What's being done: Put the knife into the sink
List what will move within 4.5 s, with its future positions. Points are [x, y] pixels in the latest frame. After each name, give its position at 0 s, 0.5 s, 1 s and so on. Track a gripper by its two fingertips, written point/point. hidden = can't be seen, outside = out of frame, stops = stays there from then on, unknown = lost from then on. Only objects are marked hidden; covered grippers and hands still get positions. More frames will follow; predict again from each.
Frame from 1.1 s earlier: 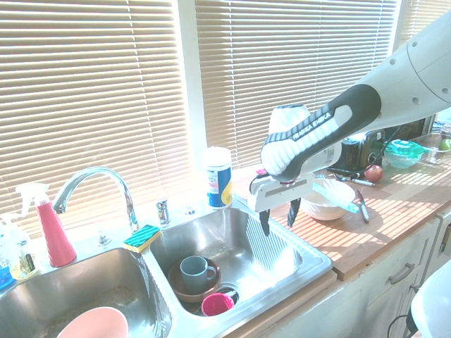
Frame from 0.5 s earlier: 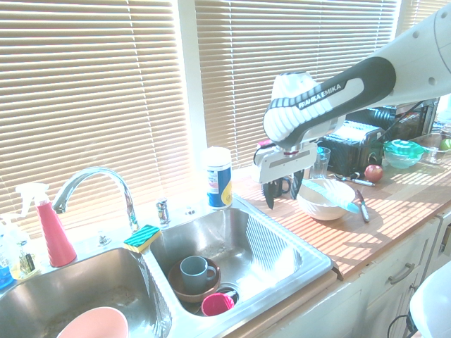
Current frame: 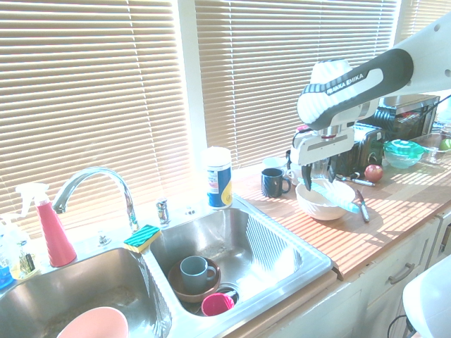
light blue knife: [328, 195] [328, 195] [328, 195] [328, 195] [328, 194] [319, 182] [266, 194] [258, 223] [250, 252] [245, 271]
robot gripper: [309, 191]/[330, 183] [327, 194]/[349, 189] [326, 205]/[345, 199] [329, 205]/[341, 201] [330, 206]/[339, 200] [320, 195]/[330, 189] [270, 208]/[280, 201] [263, 236]/[272, 228] [256, 265]/[263, 255] [252, 284]/[258, 273]

